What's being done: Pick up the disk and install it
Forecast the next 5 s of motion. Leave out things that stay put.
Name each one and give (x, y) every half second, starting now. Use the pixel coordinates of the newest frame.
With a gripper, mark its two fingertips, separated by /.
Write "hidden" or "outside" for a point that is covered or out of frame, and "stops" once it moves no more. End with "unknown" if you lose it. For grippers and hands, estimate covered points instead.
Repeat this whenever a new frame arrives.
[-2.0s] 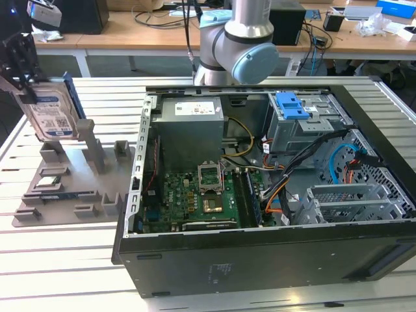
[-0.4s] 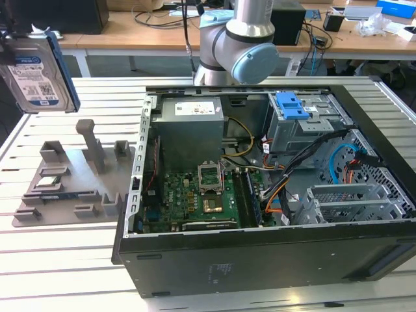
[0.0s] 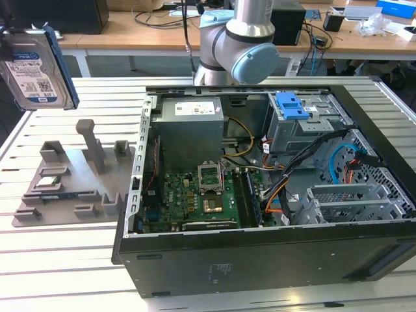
hard disk in blue caddy: (36, 69) (31, 59) (25, 46) (20, 33) (14, 21) (12, 15) (15, 11) (26, 11) (36, 10) (47, 10) (59, 10)
gripper: (13, 52)/(6, 59) (9, 44)/(1, 51) (2, 31)/outside outside outside outside outside outside outside outside outside

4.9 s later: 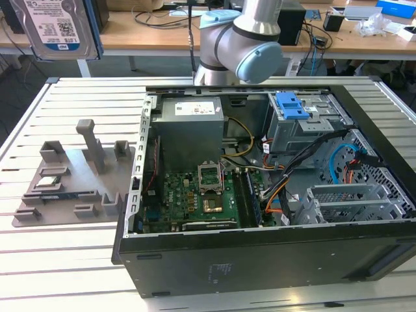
hard disk in blue caddy: (55, 10) (75, 9) (88, 9) (98, 11) (108, 13) (124, 13) (142, 14) (159, 15) (175, 15) (186, 17) (197, 19)
gripper: outside outside outside outside outside outside outside/(123, 0) outside/(139, 1) outside/(156, 2) outside/(180, 3) outside/(194, 4)

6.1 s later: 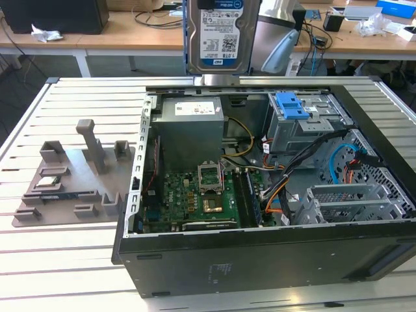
hard disk in blue caddy: (222, 24) (224, 29) (226, 35) (231, 43) (234, 48) (237, 51) (240, 55) (243, 58) (245, 60) (248, 63) (252, 67)
gripper: (202, 2)/(203, 10) (204, 5)/(205, 13) (206, 13)/(207, 21) (209, 19)/(210, 28) (211, 22)/(213, 31) (213, 25)/(215, 34) (216, 28)/(219, 38) (219, 31)/(222, 41) (222, 33)/(224, 44) (224, 35)/(226, 46) (226, 38)/(229, 50)

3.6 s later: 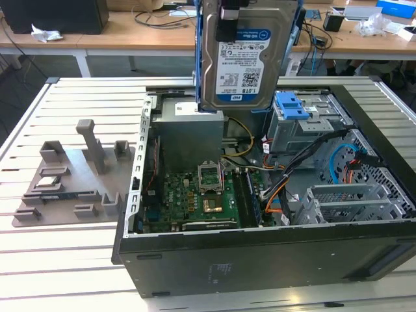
hard disk in blue caddy: (243, 58) (246, 61) (249, 64) (253, 68) (257, 72) (261, 76) (265, 80) (275, 83) (286, 85) (296, 88) (307, 90)
gripper: (220, 31)/(222, 42) (222, 34)/(225, 44) (224, 36)/(227, 47) (227, 39)/(230, 51) (230, 42)/(233, 54) (233, 45)/(237, 57) (239, 52)/(243, 65) (245, 55)/(249, 69) (256, 59)/(261, 73) (272, 62)/(278, 76) (280, 65)/(287, 79)

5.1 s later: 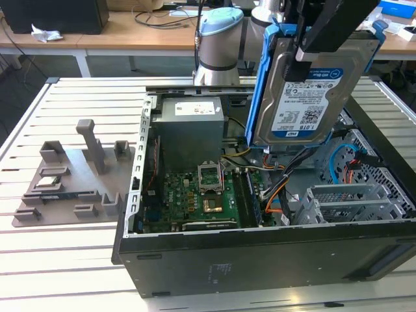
hard disk in blue caddy: (309, 91) (315, 93) (321, 95) (327, 97) (334, 102) (347, 109) (365, 115) (384, 120) (394, 130) (397, 140) (396, 145)
gripper: (282, 66)/(288, 80) (287, 68)/(294, 82) (295, 70)/(302, 84) (299, 72)/(307, 86) (308, 78)/(316, 93) (321, 86)/(330, 102) (336, 91)/(346, 107) (356, 94)/(366, 110) (371, 105)/(383, 122) (373, 119)/(384, 136) (372, 122)/(383, 139)

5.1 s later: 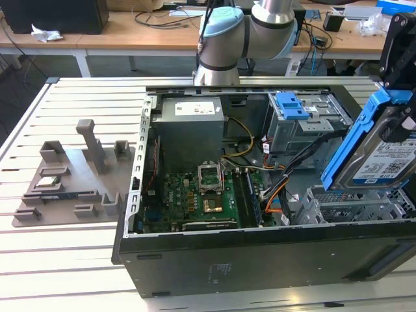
hard disk in blue caddy: (396, 146) (396, 146) (396, 147) (394, 148) (388, 154) (383, 157) (380, 160) (372, 168) (362, 181) (352, 194) (341, 207)
gripper: (373, 122)/(384, 139) (373, 122)/(383, 139) (373, 122)/(384, 139) (371, 124)/(382, 141) (366, 131)/(376, 148) (361, 134)/(371, 151) (359, 135)/(369, 152) (355, 141)/(364, 157) (351, 148)/(360, 164) (353, 158)/(354, 159) (367, 156)/(367, 156)

